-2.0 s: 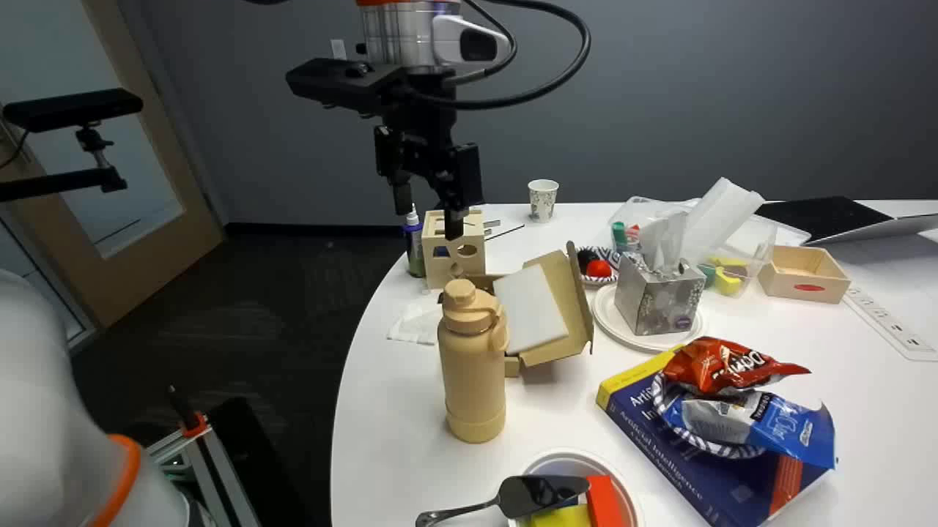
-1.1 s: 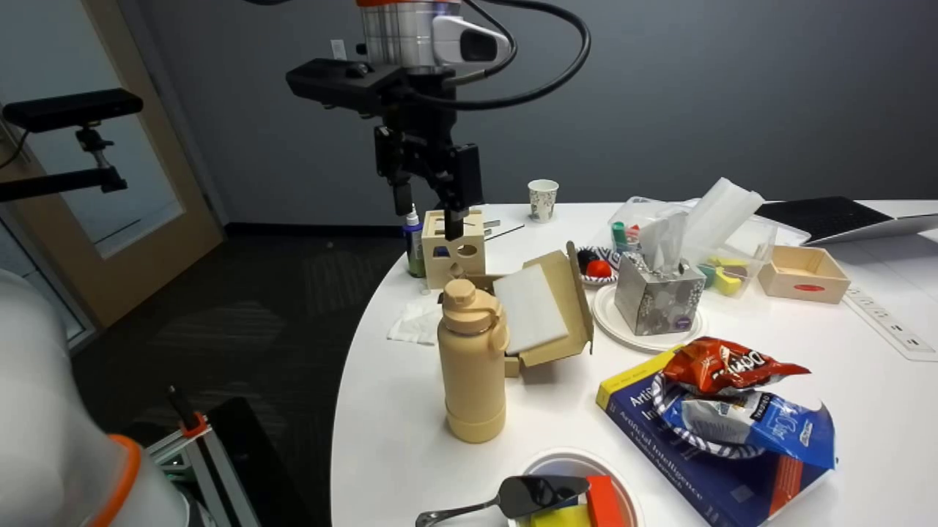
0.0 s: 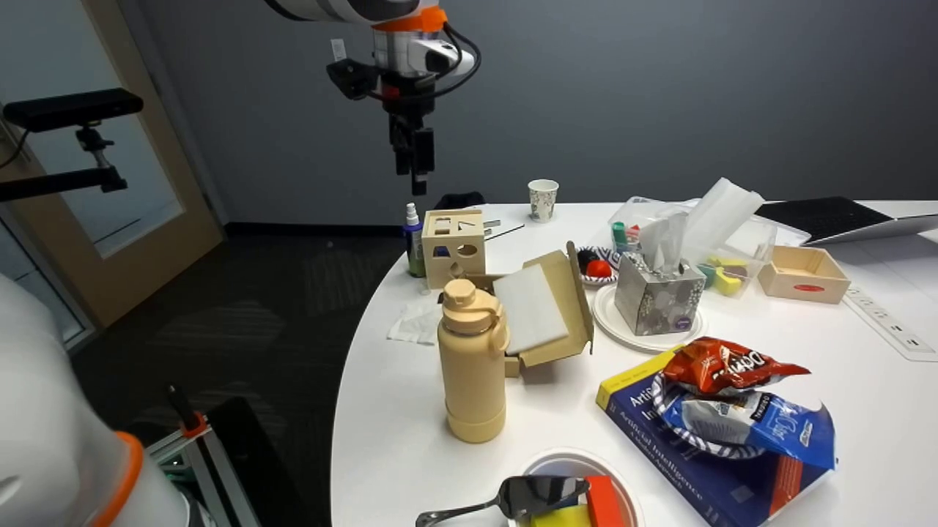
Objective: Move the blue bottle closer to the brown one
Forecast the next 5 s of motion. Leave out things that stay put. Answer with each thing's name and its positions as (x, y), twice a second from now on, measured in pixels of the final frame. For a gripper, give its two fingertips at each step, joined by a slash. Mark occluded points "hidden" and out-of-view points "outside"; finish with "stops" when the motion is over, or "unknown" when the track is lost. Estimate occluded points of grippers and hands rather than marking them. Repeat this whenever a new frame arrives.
blue and green spray bottle: (416, 244) (416, 244) (416, 244) (416, 244) (416, 244) (416, 244) (416, 243) (415, 243) (410, 235) (407, 210) (398, 213)
gripper: (421, 196)/(405, 177) (413, 204)/(405, 190) (405, 205)/(398, 192) (416, 218)/(409, 204) (419, 223)/(411, 209) (420, 222)/(413, 209) (419, 222)/(417, 217) (418, 223)/(415, 218) (413, 210)/(411, 207) (412, 182)/(412, 178) (401, 177)/(403, 173)

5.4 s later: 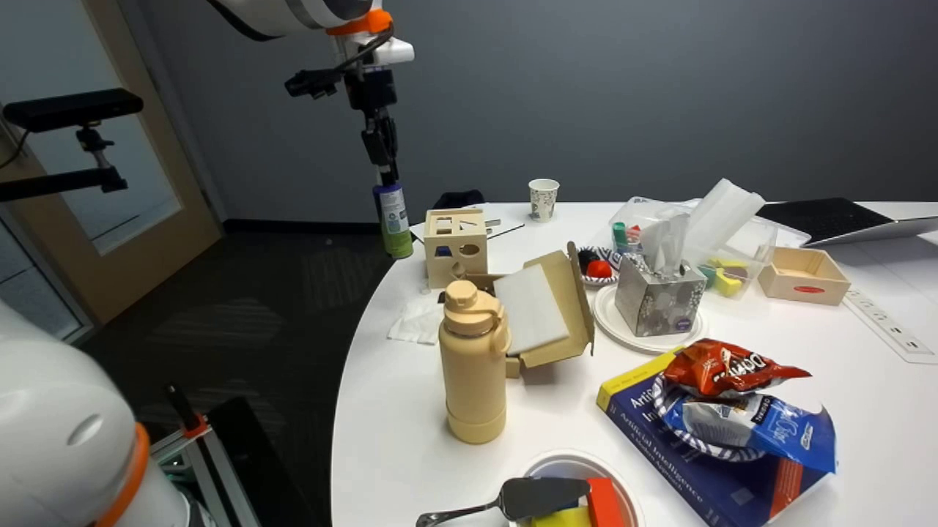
blue and green spray bottle: (391, 215) (393, 227) (394, 234) (397, 254) (399, 274) (401, 294) (400, 314) (396, 335) (393, 351) stops
gripper: (392, 185)/(395, 180) (391, 196)/(395, 192) (393, 202)/(397, 197) (395, 216)/(400, 210) (394, 243)/(399, 235) (403, 272)/(405, 262) (403, 297)/(404, 286) (400, 312)/(399, 301) (397, 329)/(397, 318) (402, 329)/(402, 311) (398, 314)/(396, 282)

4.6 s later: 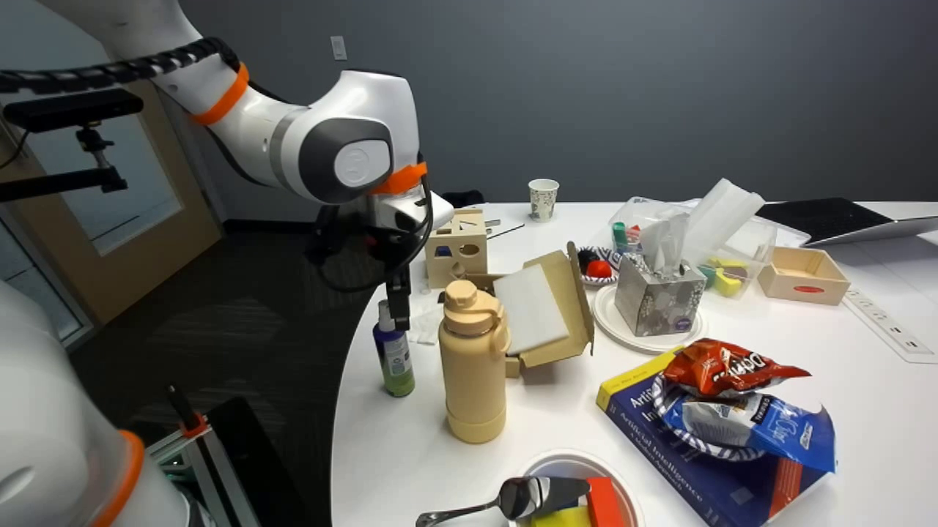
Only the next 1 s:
gripper: (403, 329)/(402, 307) (394, 304)/(392, 273) (372, 247)/(374, 220)

